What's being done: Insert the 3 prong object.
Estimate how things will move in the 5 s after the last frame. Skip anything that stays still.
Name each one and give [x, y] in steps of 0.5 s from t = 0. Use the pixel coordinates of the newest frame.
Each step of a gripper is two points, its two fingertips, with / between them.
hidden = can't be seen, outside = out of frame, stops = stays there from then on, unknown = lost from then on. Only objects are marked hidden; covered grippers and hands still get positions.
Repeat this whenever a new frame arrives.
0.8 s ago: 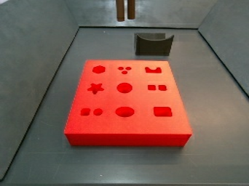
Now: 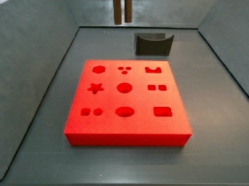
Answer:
brown three-prong peg: [123, 6] [132, 5] [133, 6] [127, 4] [127, 17] [128, 30] [127, 40] [126, 50] [128, 54] [128, 57] [127, 60]
robot gripper: outside outside outside outside outside [119, 25]/[138, 20] [120, 36]/[137, 32] [120, 47]/[137, 44] [121, 52]/[138, 48] [121, 56]/[138, 52] [121, 60]/[137, 56]

